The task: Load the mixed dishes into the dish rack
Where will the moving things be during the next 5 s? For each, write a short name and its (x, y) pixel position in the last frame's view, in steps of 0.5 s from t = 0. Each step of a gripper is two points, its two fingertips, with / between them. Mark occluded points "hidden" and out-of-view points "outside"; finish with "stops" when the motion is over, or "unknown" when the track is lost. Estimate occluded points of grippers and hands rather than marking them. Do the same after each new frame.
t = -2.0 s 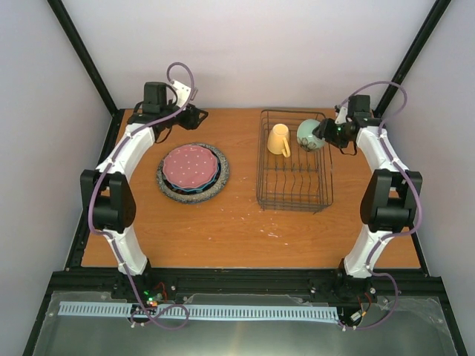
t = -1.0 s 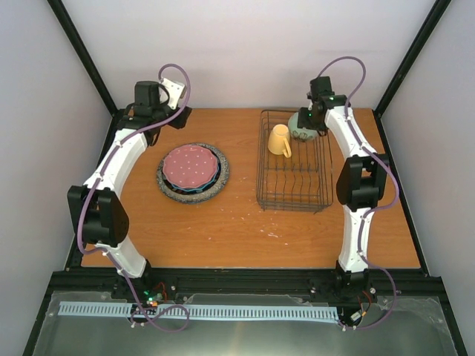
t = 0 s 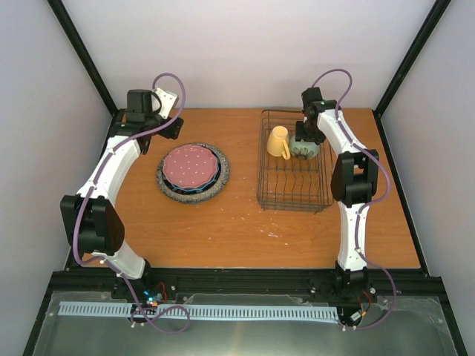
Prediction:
pink polka-dot plate: (190, 166) (190, 166) (190, 166) (190, 166) (191, 167) (188, 165) (186, 153) (200, 135) (205, 131) (212, 135) (214, 135)
robot's left gripper: (159, 113)/(181, 122) (143, 128)/(164, 131) (150, 143)/(168, 143) (157, 161)/(166, 160) (166, 169)/(169, 168) (165, 166)/(166, 166) (160, 150)/(161, 150) (170, 125)/(171, 126) (174, 122)/(176, 123) (183, 124)/(184, 125) (186, 123)/(187, 124)
robot's right gripper: (298, 140)/(312, 140) (299, 140)/(313, 140) (298, 137)/(316, 137) (307, 104)/(326, 106) (306, 108)/(325, 110) (306, 108)/(324, 110) (286, 110)/(302, 112) (246, 119)/(260, 118) (248, 126)/(259, 123) (241, 131)/(253, 127) (229, 133)/(236, 131)

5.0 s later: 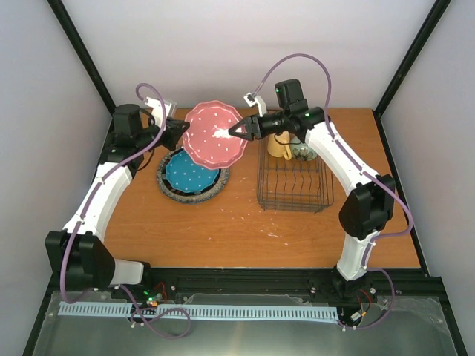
pink polka-dot plate: (215, 135) (217, 134) (244, 132) (279, 134) (279, 164) (279, 169) (276, 171) stops
robot's left gripper: (187, 123)/(188, 124) (180, 113)/(193, 120) (132, 98)/(165, 101) (127, 115)/(159, 115) (126, 126)/(159, 126) (127, 127)/(159, 128) (127, 129)/(159, 129) (127, 130)/(159, 131) (128, 131)/(160, 132) (130, 134)/(161, 133) (140, 156)/(158, 151)
robot's right gripper: (229, 133)/(234, 131) (229, 133)/(232, 132) (260, 118)/(265, 118) (286, 138)/(293, 139) (291, 163)/(297, 164) (288, 162)/(294, 163) (282, 168)/(288, 169) (278, 173)/(283, 173) (270, 170)/(280, 170) (268, 166)/(282, 166) (287, 141)/(304, 144)

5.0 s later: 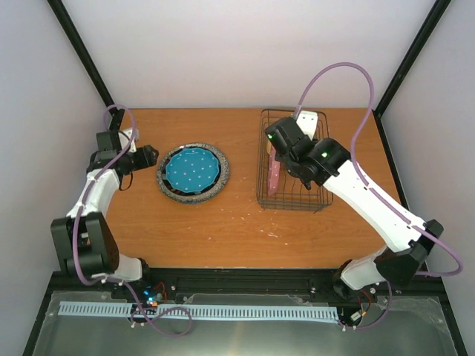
blue polka-dot plate: (192, 170) (192, 170) (193, 170) (194, 170) (199, 172) (198, 164) (197, 142) (194, 136) (192, 132) (194, 134) (195, 135)
robot's left gripper: (142, 158)/(158, 153) (157, 175)/(167, 171) (161, 175)/(169, 171) (171, 178)/(178, 174) (177, 177)/(178, 177) (174, 166)/(175, 165) (170, 142)/(171, 142) (167, 137)/(168, 137) stops
robot's right gripper: (288, 140)/(305, 143) (295, 141)/(313, 144) (295, 139)/(312, 142) (294, 138)/(311, 141) (296, 138)/(313, 141) (290, 138)/(307, 140) (254, 140)/(276, 139) (233, 140)/(252, 141) (223, 136)/(238, 139) (223, 131)/(236, 133) (219, 132)/(230, 134)

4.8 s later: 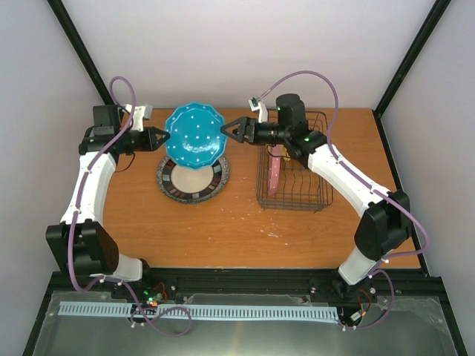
blue polka-dot plate: (195, 136) (195, 134) (195, 137) (207, 135) (264, 121) (314, 133) (301, 158) (297, 164) (295, 168) stops
robot's left gripper: (167, 136)/(169, 136) (168, 135)/(170, 135) (167, 133)/(169, 133) (150, 127)/(172, 126) (120, 122)/(150, 119) (124, 128)/(153, 125) (125, 129)/(154, 126) (127, 129)/(155, 126) (128, 131)/(156, 128) stops
robot's right gripper: (221, 130)/(232, 133) (213, 133)/(220, 135) (213, 134)/(216, 135) (218, 138)/(221, 139) (281, 112)/(288, 112) (325, 138)/(332, 138) (312, 148)/(319, 149) (307, 155)/(314, 156) (302, 159)/(309, 159) (303, 167)/(309, 167) (298, 169)/(304, 169)

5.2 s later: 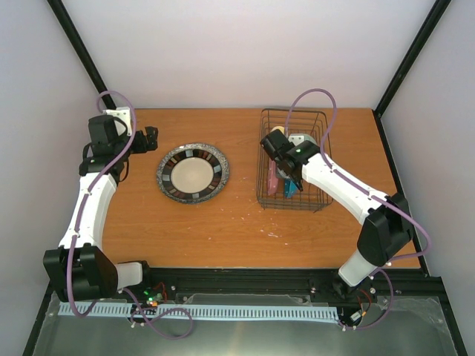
cream plate with dark striped rim: (192, 174) (192, 174) (192, 174) (193, 174) (195, 174) (197, 174) (194, 161) (197, 134) (204, 129) (208, 128) (212, 129)
robot's left gripper: (130, 133)/(157, 130) (131, 135)/(158, 132) (145, 168)/(161, 161) (160, 182)/(167, 177) (166, 185)/(171, 181) (176, 182)/(177, 181) (171, 167)/(171, 166) (167, 131)/(168, 131) (174, 133)/(175, 133) (176, 132)/(177, 132) (184, 131)/(185, 131)
robot's right gripper: (291, 167)/(302, 167) (288, 162)/(305, 162) (315, 144)/(336, 148) (314, 140)/(334, 143) (313, 141)/(333, 145) (311, 142)/(331, 145) (301, 138)/(323, 141) (261, 137)/(278, 136) (248, 134)/(260, 134) (240, 125)/(247, 126) (232, 123)/(235, 124)

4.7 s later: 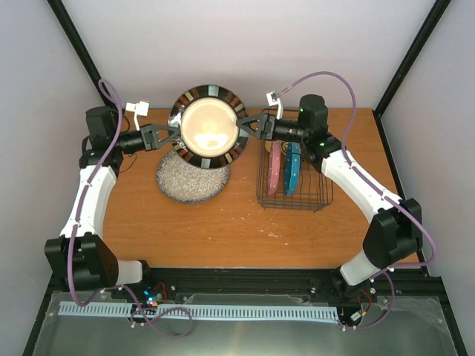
cream plate with dark striped rim: (209, 127) (213, 131) (225, 131) (301, 109) (334, 144) (322, 156) (313, 162) (309, 165) (307, 164) (306, 165) (305, 168)
robot's left gripper: (179, 131)/(179, 131) (187, 129)/(187, 129) (175, 122)/(188, 121) (139, 116)/(165, 118) (139, 119)/(166, 120) (142, 121)/(168, 122) (144, 122)/(169, 123) stops
robot's right gripper: (237, 123)/(243, 124) (233, 124)/(234, 124) (242, 127)/(243, 127) (317, 111)/(320, 112) (347, 144)/(351, 145) (331, 155)/(334, 155) (324, 157)/(327, 157) (317, 161)/(320, 161) (314, 160)/(318, 160) (312, 162)/(315, 162) (305, 179)/(315, 179)

